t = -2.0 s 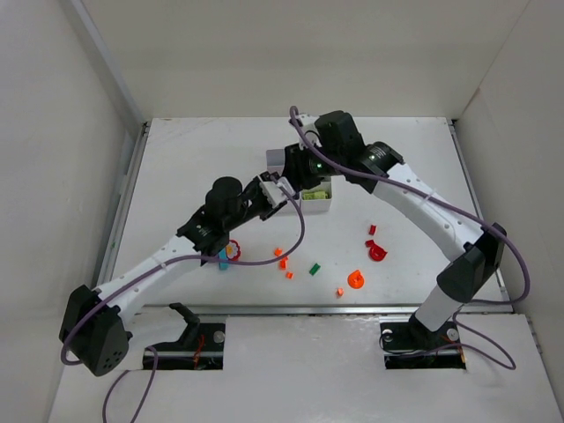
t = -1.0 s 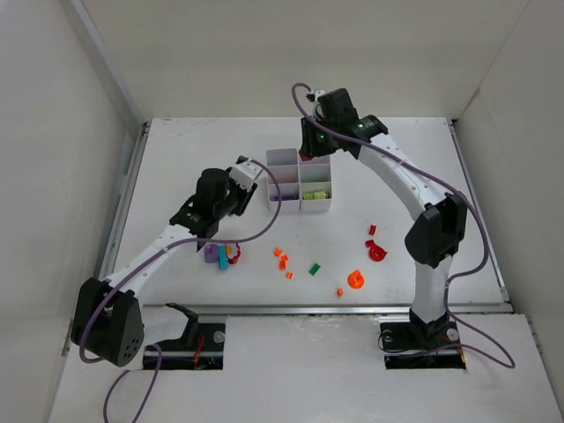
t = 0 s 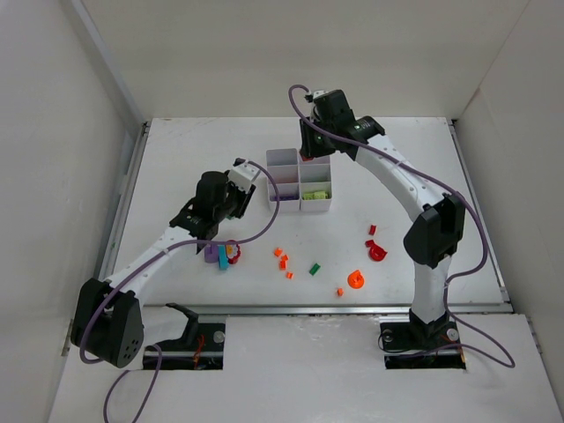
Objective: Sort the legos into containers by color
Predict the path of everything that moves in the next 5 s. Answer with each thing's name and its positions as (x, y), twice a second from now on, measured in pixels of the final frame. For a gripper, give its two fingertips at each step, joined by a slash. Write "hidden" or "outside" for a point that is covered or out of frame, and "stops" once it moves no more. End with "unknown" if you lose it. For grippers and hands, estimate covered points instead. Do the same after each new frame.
red lego brick: (307, 157) (308, 157) (308, 158) (307, 165) (307, 167) hidden (287, 170) (285, 172) (286, 179) stops
green lego brick: (230, 216) (230, 218) (229, 219) (229, 195) (225, 178) (222, 181) (221, 185) (223, 186) (224, 186) (225, 184) hidden
robot's left gripper: (239, 192)/(247, 197) (239, 194)/(247, 199) (236, 195)/(244, 200) (230, 170)/(239, 173) (225, 156)/(234, 158) (223, 157)/(232, 159) (223, 164)/(231, 166) (223, 165)/(232, 166) (225, 164)/(234, 166) (241, 162)/(248, 167) (267, 142)/(269, 150)
robot's right gripper: (303, 152)/(312, 150) (304, 152)/(313, 150) (305, 154)/(314, 152) (305, 162)/(314, 159) (306, 169)/(314, 164) (299, 168)/(307, 163) (284, 167)/(292, 165) (281, 169)/(289, 167) (277, 174)/(292, 170) (275, 171)/(294, 160) (279, 180)/(287, 160)

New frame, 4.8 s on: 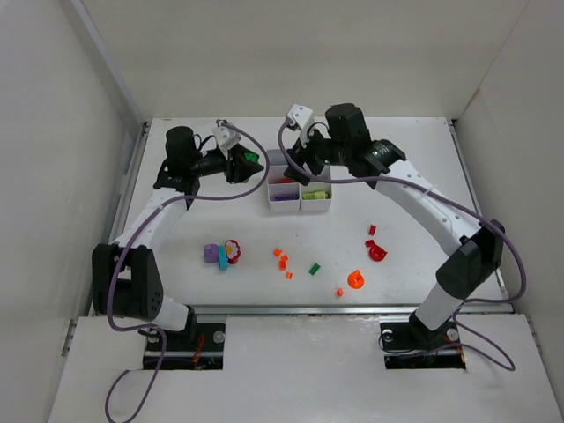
green lego brick: (251, 159) (263, 116) (271, 109) (275, 104) (281, 102) (283, 99) (283, 100) (287, 101) (298, 101) (296, 105) (296, 111)
green lego brick: hidden hidden hidden hidden hidden hidden hidden (286, 112) (296, 112) (295, 116) (295, 120)
teal lego brick: hidden hidden hidden hidden hidden hidden hidden (282, 120) (294, 121) (294, 124) (293, 130)
green lego brick: hidden (261, 137) hidden hidden hidden hidden hidden hidden (293, 128) (293, 131) (291, 136)
robot's left gripper: (259, 157)/(263, 164) (276, 114)/(278, 125) (286, 106)/(288, 116) (289, 100)/(291, 110) (297, 96)/(299, 107) (300, 94)/(302, 105) (298, 95)/(301, 105) (298, 94)/(306, 128) (287, 102)/(294, 133) (288, 114)/(290, 124) (289, 116)/(291, 127)
robot's right gripper: (283, 173)/(295, 154) (272, 155)/(277, 134) (265, 142)/(269, 120) (280, 136)/(285, 115) (281, 136)/(280, 112) (279, 130)/(277, 111) (277, 125)/(276, 115) (283, 126)/(282, 117) (294, 125)/(294, 114) (293, 128)/(293, 118) (293, 140)/(293, 114)

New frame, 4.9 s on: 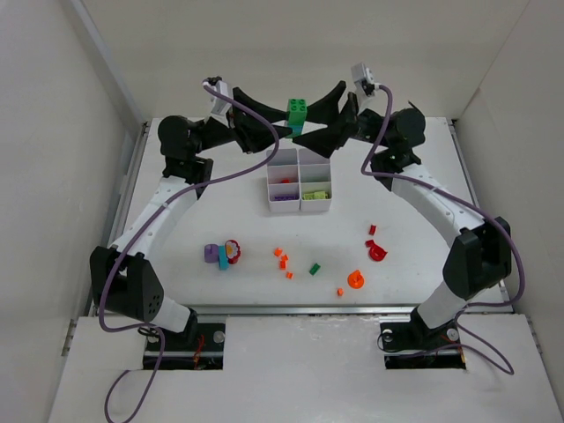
green lego brick: (297, 108) (293, 129) (290, 151) (289, 162) (289, 164) (297, 161) (304, 157) (307, 154) (307, 155) (306, 156) (300, 159)
green lego brick: (296, 117) (290, 137) (284, 157) (283, 167) (283, 169) (291, 166) (298, 161) (300, 159) (300, 159) (300, 160) (294, 163)
teal lego brick: (294, 127) (287, 145) (279, 163) (276, 172) (277, 175) (276, 176) (274, 178) (268, 181) (254, 205) (254, 219) (255, 221)
green lego brick: (293, 133) (284, 151) (276, 169) (272, 177) (272, 179) (271, 181) (269, 183) (263, 185) (249, 208) (249, 222) (250, 224)
robot's left gripper: (288, 115)/(291, 126) (279, 137)/(282, 146) (275, 159)/(277, 168) (276, 166)/(277, 175) (276, 168)/(277, 177) (276, 169)/(277, 179) (270, 174)/(272, 184) (267, 174)/(269, 183) (253, 200)/(254, 208) (248, 205)/(247, 223) (271, 158)/(272, 190)
robot's right gripper: (293, 137)/(293, 115) (306, 141)/(309, 117) (283, 160)/(290, 131) (289, 178)/(291, 154) (285, 177)/(285, 163) (287, 173)/(287, 163) (303, 161)/(305, 151) (302, 161)/(304, 151) (303, 162)/(305, 152) (302, 163)/(305, 153) (295, 169)/(297, 159)

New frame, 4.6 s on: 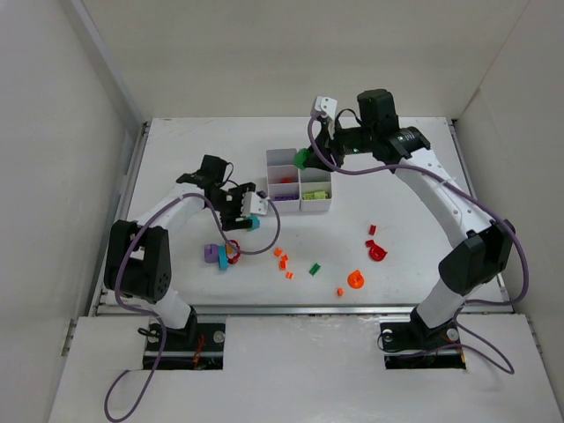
green lego brick: (306, 156) (298, 159) (291, 163) (284, 165) (286, 161) (302, 150) (317, 140) hidden hidden hidden hidden
green lego brick: (300, 160) (292, 164) (285, 167) (278, 169) (276, 169) (270, 179) (264, 189) (260, 181) (257, 173) (254, 165) (252, 168)
robot's left gripper: (250, 205)/(247, 226) (275, 153)/(276, 185) (279, 150)/(281, 176) (285, 161)/(285, 176) (283, 161)/(283, 183) (282, 169)/(282, 178) (267, 189)/(269, 196) (258, 175)/(263, 182) (257, 174)/(262, 179) (249, 156)/(255, 161) (249, 165)/(256, 172)
robot's right gripper: (302, 163)/(305, 153) (291, 172)/(292, 163) (287, 173)/(288, 163) (278, 174)/(280, 164) (278, 170)/(280, 160) (278, 172)/(280, 162) (313, 146)/(318, 138) (312, 161)/(319, 158) stops

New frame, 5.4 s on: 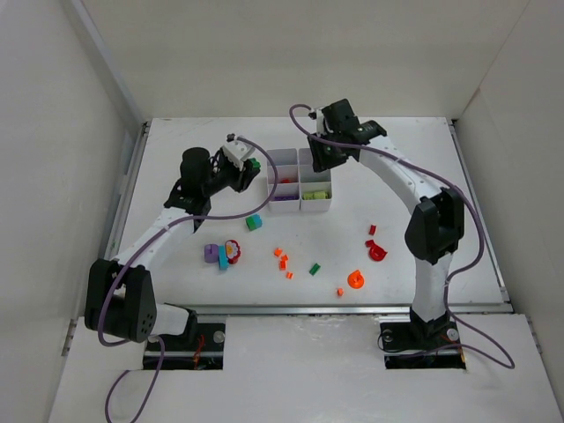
green lego brick: (254, 165) (254, 167) (258, 171) (266, 177) (275, 176) (274, 176) (273, 174) (273, 174) (273, 176) (295, 167) (306, 176)
robot's left gripper: (252, 162)/(259, 168) (252, 164)/(259, 170) (258, 168)/(264, 175) (269, 174)/(272, 183) (280, 172)/(279, 183) (279, 173)/(279, 183) (280, 170)/(280, 180) (280, 171)/(280, 180) (280, 170)/(280, 181) (264, 157)/(275, 187) (244, 177)/(255, 206)
robot's right gripper: (315, 169)/(323, 166) (311, 175)/(319, 172) (302, 176)/(322, 168) (304, 184)/(318, 170) (285, 180)/(288, 162) (279, 181)/(280, 165) (273, 183)/(274, 167) (275, 181)/(277, 163) (276, 179)/(277, 169) (300, 165)/(304, 157) (307, 180)/(313, 175)

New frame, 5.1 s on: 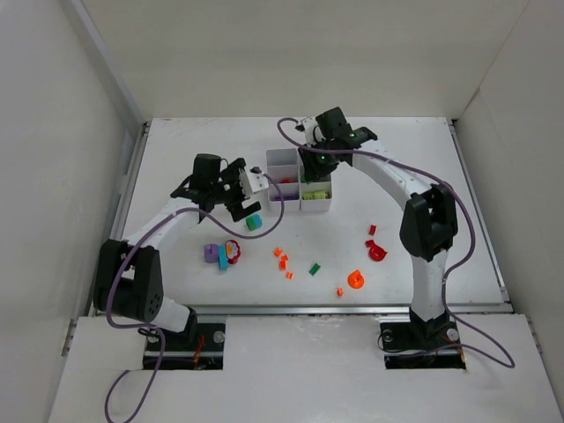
teal lego brick: (256, 221) (256, 221) hidden hidden hidden (261, 152) (264, 143) (265, 139) (299, 130) (300, 140) hidden
green lego brick: (251, 224) (251, 224) hidden hidden hidden hidden hidden hidden (246, 166) (248, 171) (249, 172)
robot's left gripper: (245, 179)/(255, 208) (249, 194)/(253, 223) (253, 209)/(254, 229) (251, 219)/(253, 230) (251, 216)/(253, 225) (251, 159)/(255, 169) (262, 140)/(267, 150) (264, 138)/(269, 148) (254, 152)/(260, 160) (244, 166)/(249, 173) (245, 166)/(251, 173)
robot's right gripper: (307, 179)/(314, 175) (306, 175)/(322, 169) (304, 172)/(324, 164) (306, 167)/(326, 158) (306, 165)/(325, 155) (291, 147)/(308, 133) (263, 142)/(278, 126) (263, 143)/(269, 138) (282, 144)/(289, 141) (300, 141)/(308, 140) (297, 150)/(306, 148)

